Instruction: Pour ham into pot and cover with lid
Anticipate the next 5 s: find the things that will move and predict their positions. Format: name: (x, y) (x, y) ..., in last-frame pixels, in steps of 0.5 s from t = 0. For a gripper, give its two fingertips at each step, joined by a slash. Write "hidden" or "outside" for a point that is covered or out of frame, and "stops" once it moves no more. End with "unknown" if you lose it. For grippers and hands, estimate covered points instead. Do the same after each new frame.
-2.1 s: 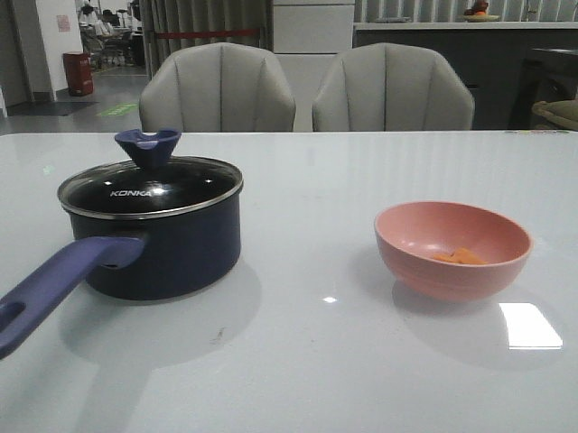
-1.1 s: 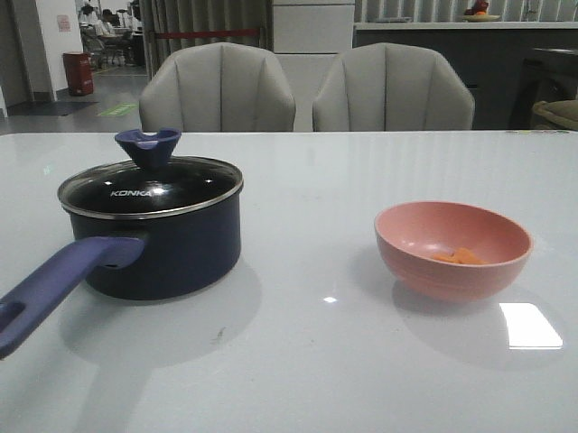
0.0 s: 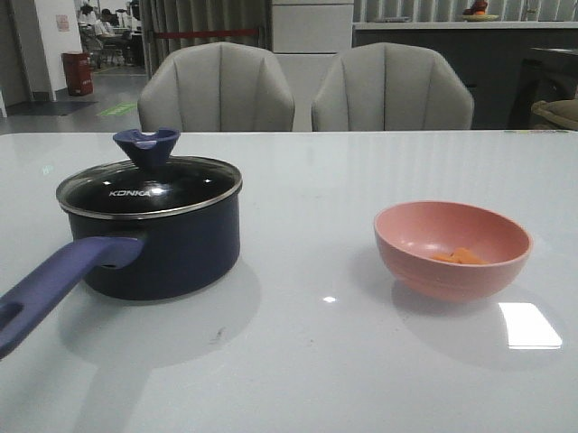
robot's left gripper: outside outside outside outside outside/(45, 32) (132, 97)/(198, 89) (160, 138)/(227, 136) (159, 164)/(225, 164) (151, 170)/(216, 170) (161, 185)/(225, 182) (172, 182)/(218, 179)

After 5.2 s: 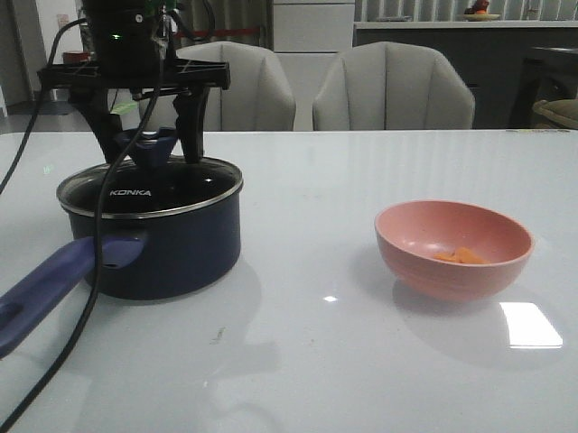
glass lid with blue knob: (150, 180) (137, 162) (77, 131) (9, 150) (3, 212) (6, 244) (7, 257) stops
robot's left gripper: (172, 182)/(218, 179) (162, 162)/(209, 159) (104, 114)/(153, 118) outside/(13, 147) outside outside outside outside outside outside outside

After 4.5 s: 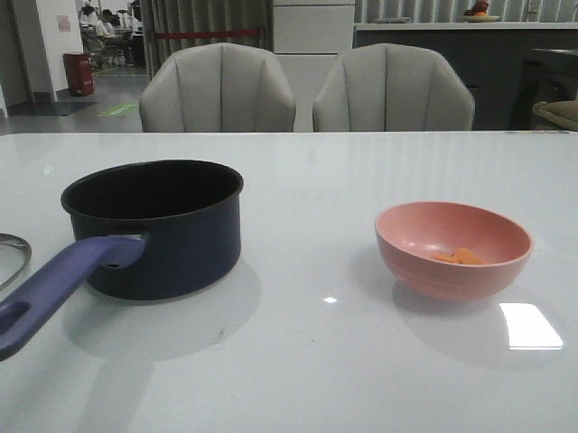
pink bowl: (453, 250) (453, 250) (453, 250) (453, 250) (453, 250) (453, 250) (453, 250) (442, 238) (366, 137) (254, 69) (161, 41)
orange ham slices: (459, 259) (459, 259) (459, 259) (459, 259) (459, 259) (459, 259) (459, 259) (447, 247) (367, 150) (254, 94) (167, 82)
robot's right gripper: outside outside outside outside outside (564, 109)/outside (490, 174)/(538, 180) (484, 215)/(506, 217) (455, 151)/(473, 153) outside outside

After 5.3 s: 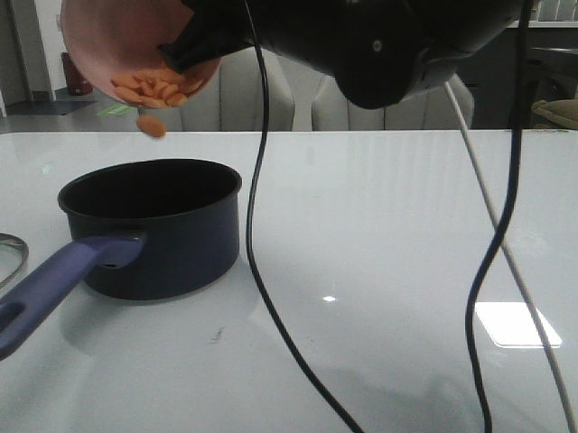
pink bowl: (141, 38) (141, 47) (167, 40) (272, 58) (413, 119) (451, 200) (452, 245) stops
orange ham slices: (155, 90) (162, 167) hidden hidden hidden hidden hidden hidden hidden hidden hidden
robot's right gripper: outside outside outside outside (486, 77)/(504, 80) (490, 169)/(509, 171) (477, 156)/(517, 160) outside outside outside outside

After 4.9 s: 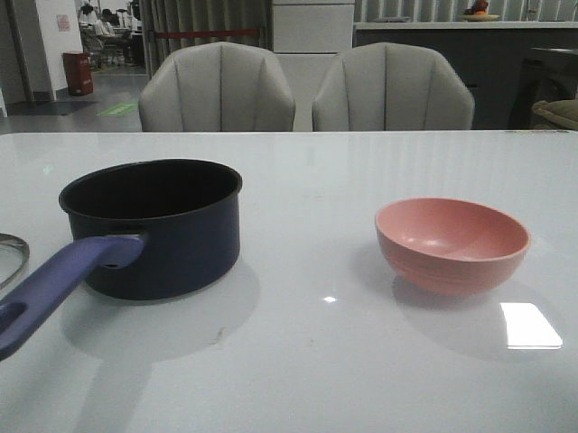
glass lid with blue knob: (7, 257) (7, 257) (7, 257) (7, 257) (7, 257) (7, 257) (9, 256) (9, 224) (16, 126) (76, 127) (146, 155)
robot's left gripper: outside outside outside outside outside outside outside outside outside/(27, 97) (143, 136)/(184, 138) (163, 145)/(202, 146)

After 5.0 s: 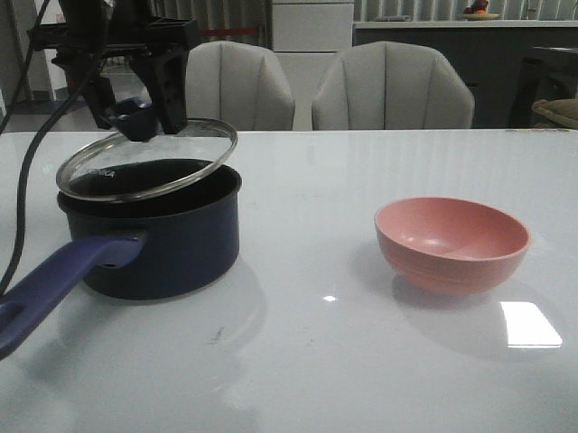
glass lid with blue knob: (146, 155) (147, 165) (148, 175) (148, 180) stops
robot's left gripper: (162, 145)/(202, 146) (161, 157)/(200, 160) (171, 168)/(209, 172) (168, 171)/(216, 176) (166, 93)/(217, 95) outside outside outside stops

